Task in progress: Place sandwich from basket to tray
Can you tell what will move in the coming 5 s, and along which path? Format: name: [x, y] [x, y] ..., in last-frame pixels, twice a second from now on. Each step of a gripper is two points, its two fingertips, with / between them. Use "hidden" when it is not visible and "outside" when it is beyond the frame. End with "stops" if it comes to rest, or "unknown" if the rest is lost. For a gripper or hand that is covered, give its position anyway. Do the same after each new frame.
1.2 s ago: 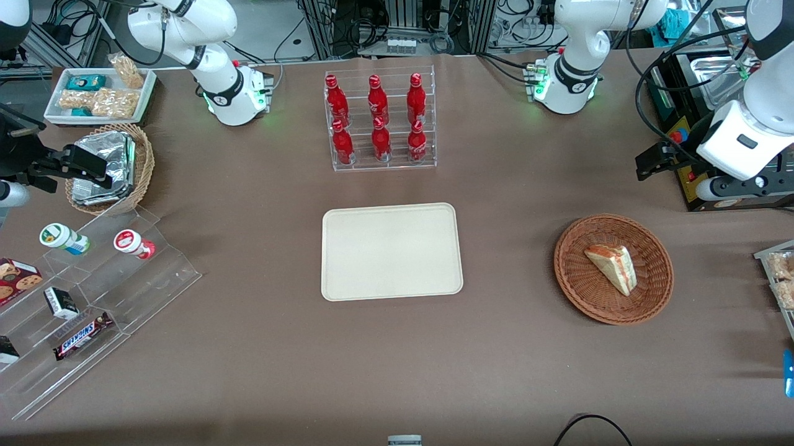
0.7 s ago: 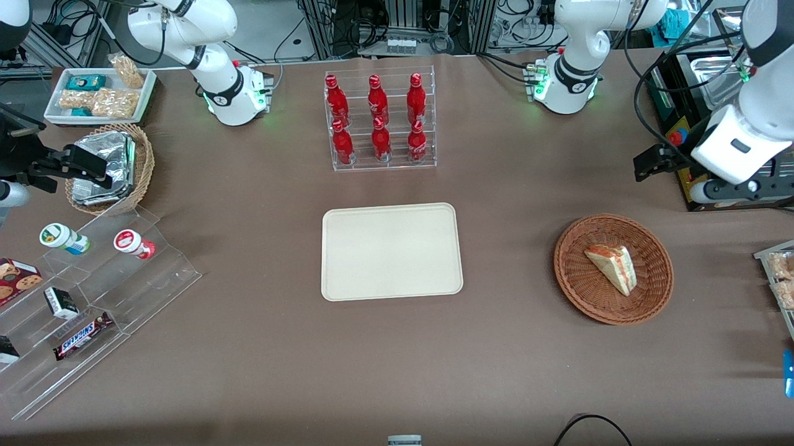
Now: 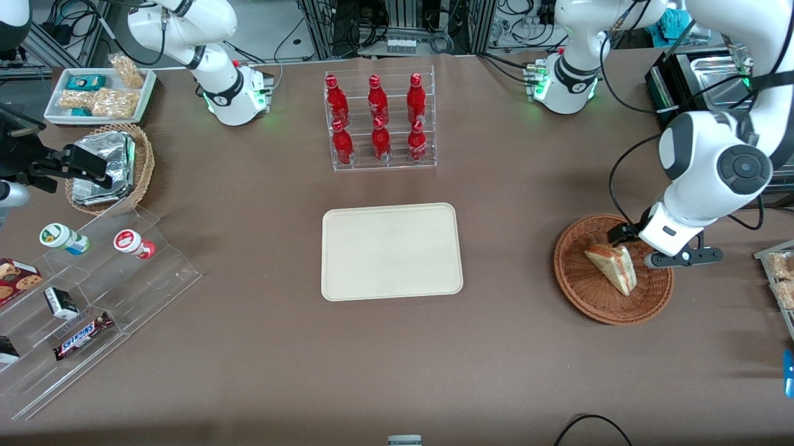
triangular sandwich: [613, 268] [613, 268] [612, 267] [583, 261] [537, 255] [439, 250] [390, 249] [389, 251] stops
gripper: [615, 244]/[654, 240] [612, 260]/[639, 240] [604, 272]/[621, 250] [612, 253]/[617, 248] [537, 233]/[543, 232] [431, 226]/[437, 226] [384, 231]/[389, 230] [383, 241]/[388, 240] [372, 242]/[393, 239] [403, 237]/[438, 226] [494, 239]/[531, 229]

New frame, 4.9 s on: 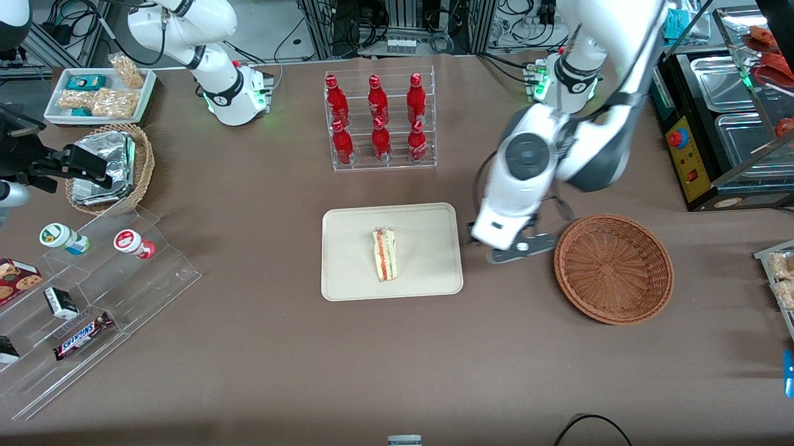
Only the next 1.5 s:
gripper: [476, 243]/[513, 232] [571, 200]/[615, 197] [656, 166]/[707, 168] [679, 169]/[731, 169]

